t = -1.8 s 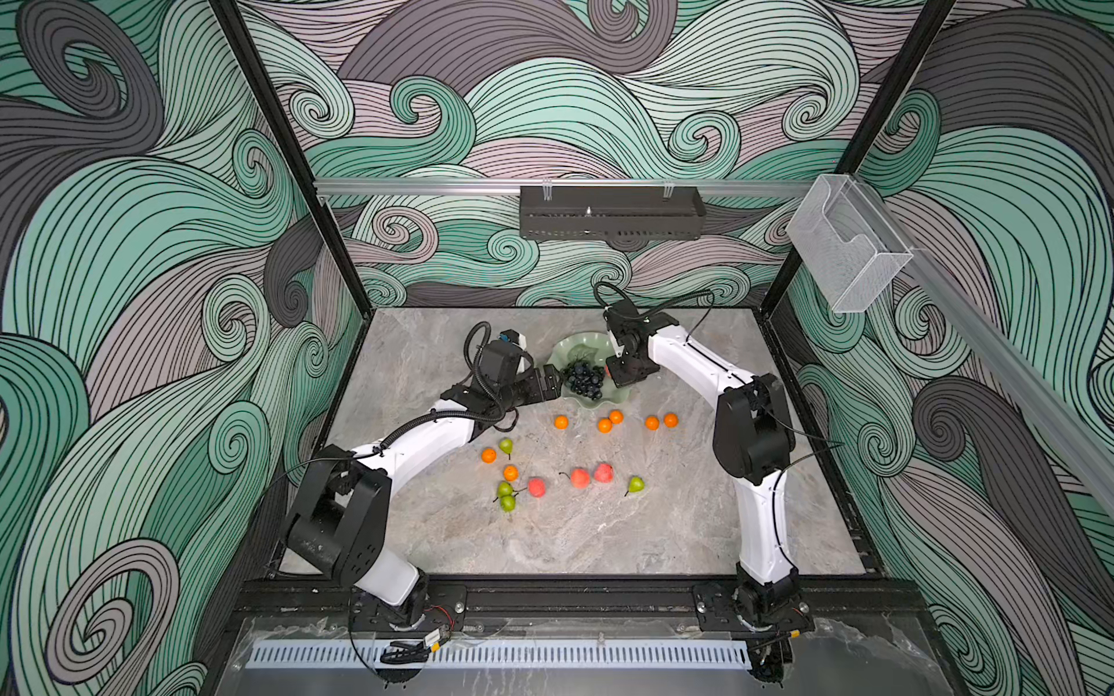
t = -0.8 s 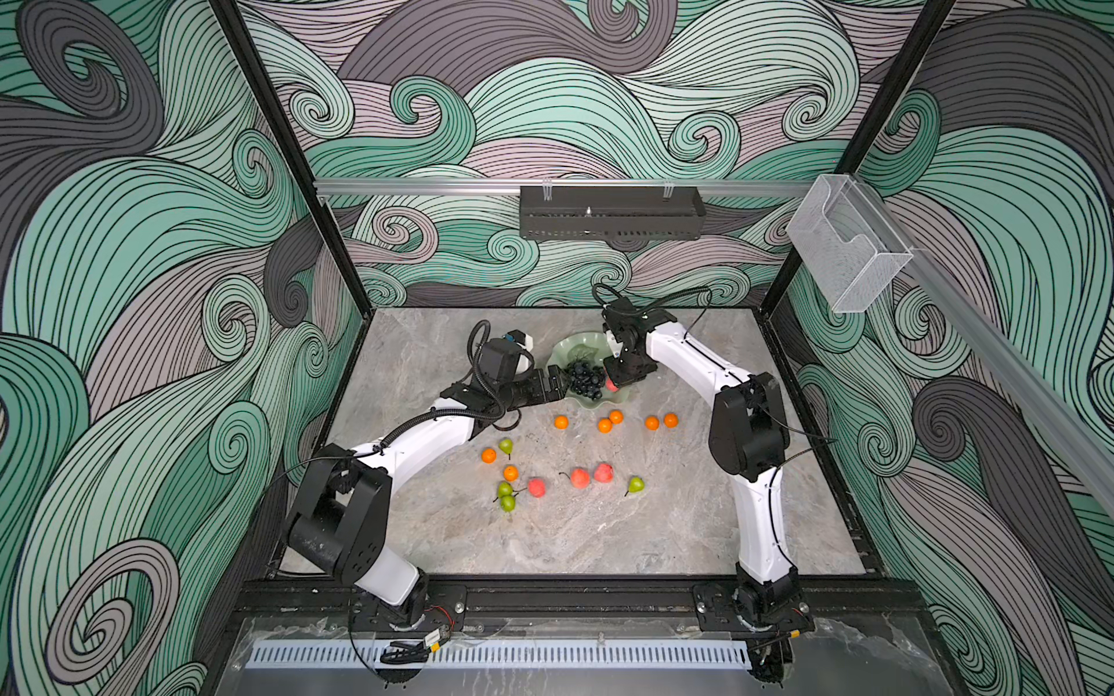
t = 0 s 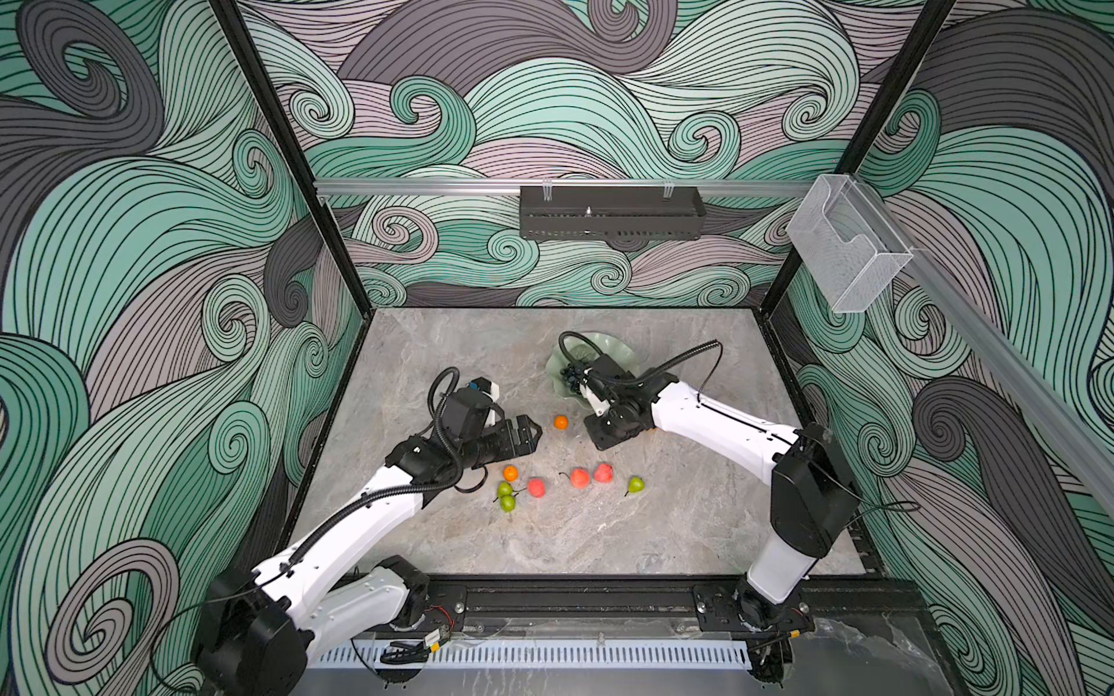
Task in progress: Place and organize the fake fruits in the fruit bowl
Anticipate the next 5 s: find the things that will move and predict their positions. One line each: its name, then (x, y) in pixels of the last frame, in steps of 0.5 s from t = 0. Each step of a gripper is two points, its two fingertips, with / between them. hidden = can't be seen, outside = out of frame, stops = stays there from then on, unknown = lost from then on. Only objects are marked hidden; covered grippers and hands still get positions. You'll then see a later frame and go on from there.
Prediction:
pink-red peach: (580, 477) (580, 477) (580, 477) (581, 478) (574, 485) (572, 490) (581, 480) (605, 441) (625, 394) (616, 383) (608, 386)
robot's left gripper: (503, 441)/(541, 431) (474, 480)/(513, 467) (468, 482)/(501, 460) (468, 485)/(498, 460) (468, 483)/(498, 459) (468, 479)/(499, 457) (479, 465)/(510, 445) (513, 449)/(548, 436) (543, 404)/(579, 392) (547, 387)/(582, 375) (541, 385)/(576, 373)
robot's right gripper: (598, 438)/(603, 436) (562, 469)/(568, 466) (558, 472)/(563, 467) (560, 477)/(566, 472) (562, 477)/(565, 474) (563, 476)/(564, 475) (570, 460)/(571, 460) (602, 424)/(602, 424) (636, 368)/(636, 368) (621, 362)/(622, 362) (611, 369)/(614, 370)

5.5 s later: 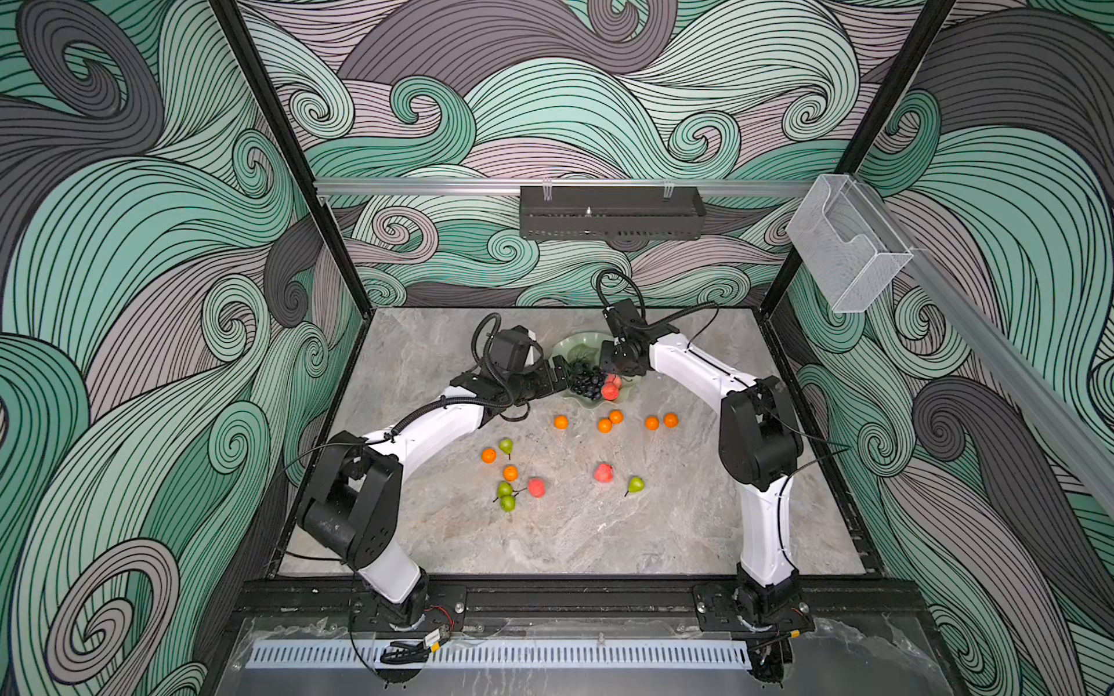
pink-red peach: (536, 487) (536, 487) (536, 487) (536, 487) (536, 487) (537, 488) (538, 491) (539, 494) (547, 492) (557, 487) (571, 470)
robot's left gripper: (541, 385)/(575, 372) (519, 411)/(556, 399) (486, 455)/(524, 441) (456, 478)/(490, 453) (442, 487)/(457, 448) (442, 482)/(449, 442) (444, 481)/(451, 442) (444, 478)/(451, 440) (442, 474)/(452, 436) (455, 463)/(477, 432) (483, 460)/(513, 437)
robot's right gripper: (609, 364)/(618, 365) (618, 389)/(628, 390) (572, 440)/(582, 437) (528, 466)/(536, 457) (516, 482)/(524, 469) (520, 495)/(525, 480) (522, 497)/(527, 481) (524, 495)/(526, 486) (525, 491)/(525, 489) (543, 475)/(543, 474) (563, 452)/(564, 452)

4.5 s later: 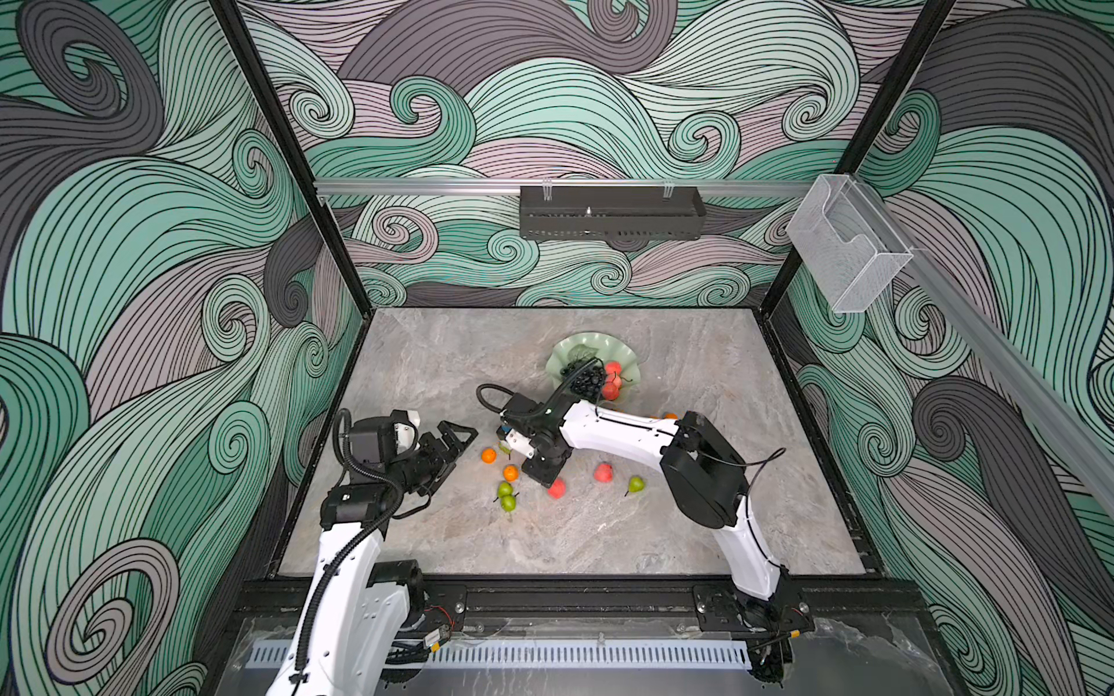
pink-red peach: (557, 487) (571, 470) (599, 429) (607, 403) (602, 390) stops
robot's left gripper: (455, 463)/(477, 432) (483, 460)/(513, 437) (524, 431)/(558, 420) (544, 401)/(582, 396) (541, 388)/(581, 386) (541, 393)/(581, 390) (541, 394)/(581, 392) (537, 401)/(577, 400) (536, 448)/(575, 450) (534, 476)/(572, 476) (535, 473)/(573, 473)
robot's right gripper: (543, 475)/(543, 474) (563, 452)/(564, 452) (603, 407)/(603, 407) (619, 374)/(620, 375) (611, 377)/(612, 377) (614, 380)/(615, 380) (613, 377)/(618, 378) (616, 371)/(629, 374) (599, 443)/(620, 441) (593, 473)/(615, 468) (592, 477)/(613, 473)

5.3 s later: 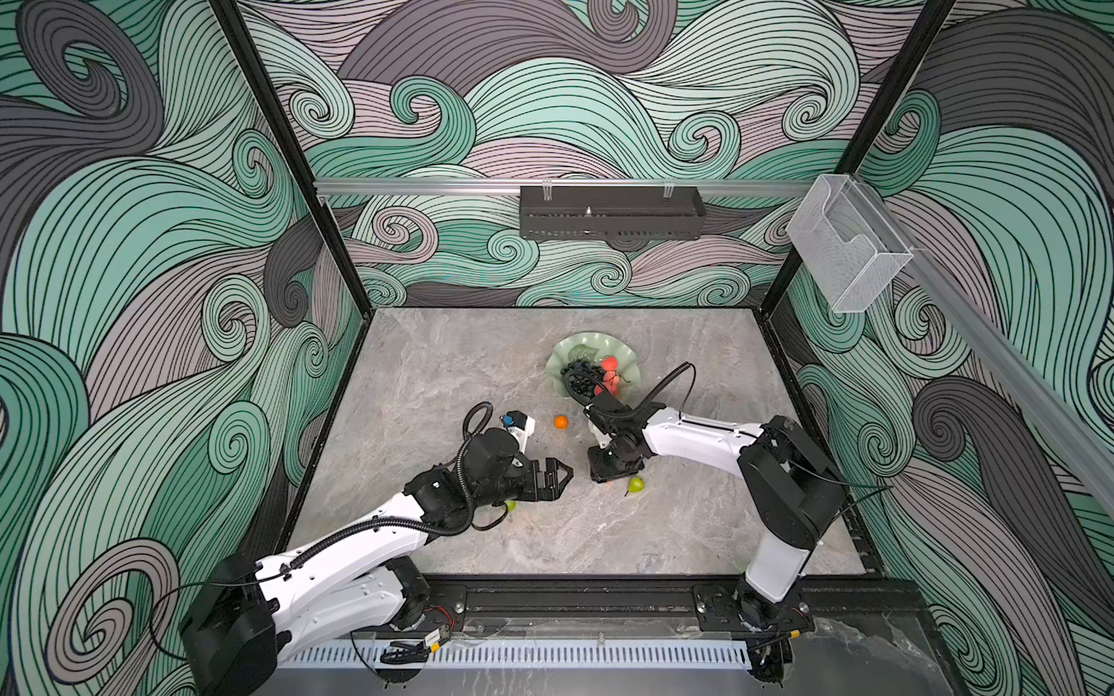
robot's left gripper: (535, 473)/(572, 473) (534, 465)/(572, 465) (554, 434)/(591, 432) (562, 395)/(599, 389) (561, 379)/(598, 372) (566, 383)/(603, 379) (565, 388)/(601, 384) (564, 412)/(603, 416) (604, 437)/(644, 450) (623, 423)/(663, 439) (624, 429)/(663, 445)
robot's right gripper: (593, 478)/(610, 474) (599, 462)/(614, 460) (627, 419)/(643, 420) (621, 380)/(636, 382) (616, 376)/(630, 377) (617, 374)/(634, 375) (617, 373)/(637, 375) (640, 391)/(662, 393) (677, 414)/(699, 420) (668, 409)/(688, 416) (663, 416)/(680, 421)

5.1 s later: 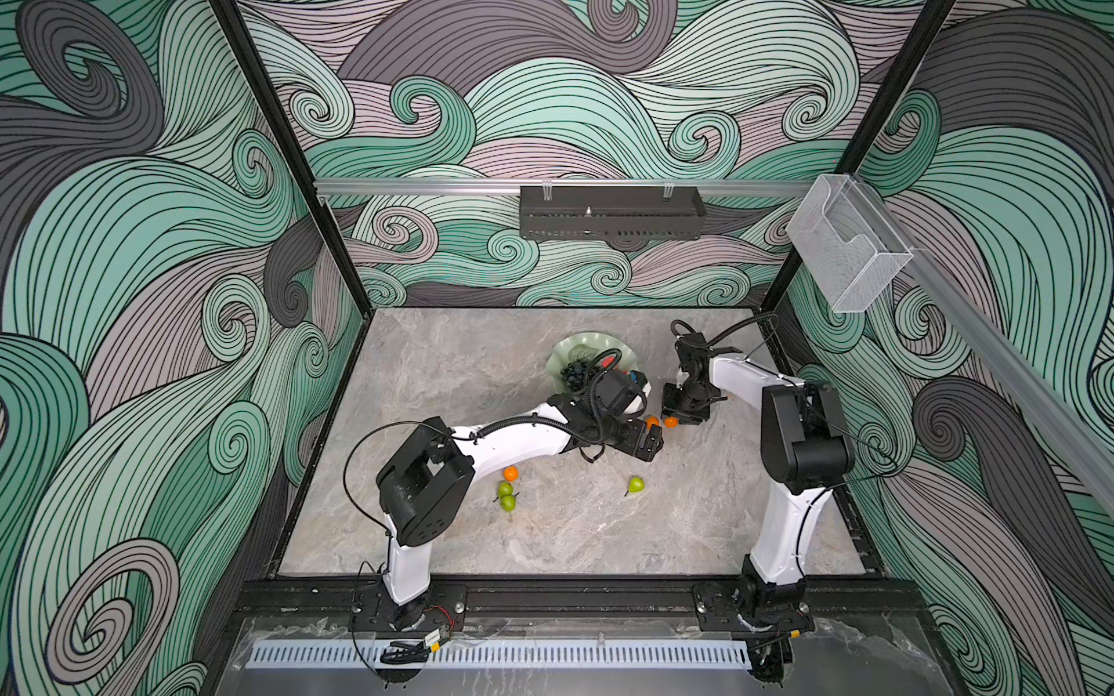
small orange: (670, 419) (672, 421) (668, 412) (663, 404) (643, 383) (613, 355) (602, 352) (596, 357) stops
robot's left gripper: (624, 430)/(663, 446) (624, 429)/(663, 446) (618, 429)/(658, 445) (593, 402)/(634, 413) (558, 376)/(597, 377) (532, 365)/(569, 360) (537, 365)/(571, 359) (537, 364)/(571, 357) (537, 366)/(571, 358) (546, 370)/(580, 363) (566, 402)/(603, 402)
robot's right gripper: (662, 417)/(678, 422) (665, 420)/(677, 423) (661, 422)/(674, 425) (660, 414)/(673, 416) (638, 369)/(650, 371) (601, 345)/(612, 347) (592, 344)/(603, 346) (590, 350)/(601, 352) (588, 345)/(602, 348) (602, 334)/(617, 337) (634, 385)/(649, 388)

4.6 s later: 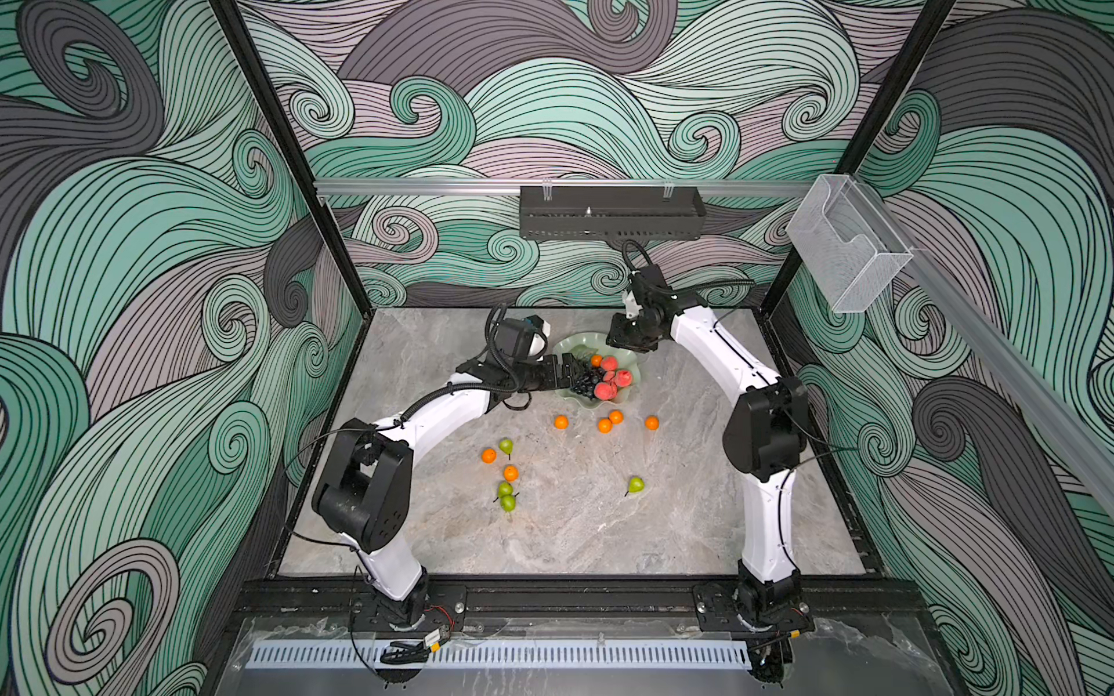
robot's left gripper: (549, 376)/(584, 371) (570, 410)/(608, 411) (585, 422)/(624, 425) (589, 423)/(627, 427) (589, 425)/(627, 429) (589, 425)/(627, 429) (591, 419)/(629, 423) (571, 397)/(609, 396) (549, 371)/(584, 364) (542, 347)/(575, 337) (544, 346)/(575, 337)
robot's right gripper: (608, 342)/(623, 345) (640, 394)/(656, 397) (643, 415)/(659, 417) (643, 415)/(659, 417) (644, 422)/(659, 424) (646, 423)/(659, 425) (646, 422)/(659, 423) (651, 403)/(663, 405) (631, 363)/(643, 365) (604, 343)/(615, 345) (600, 342)/(610, 344)

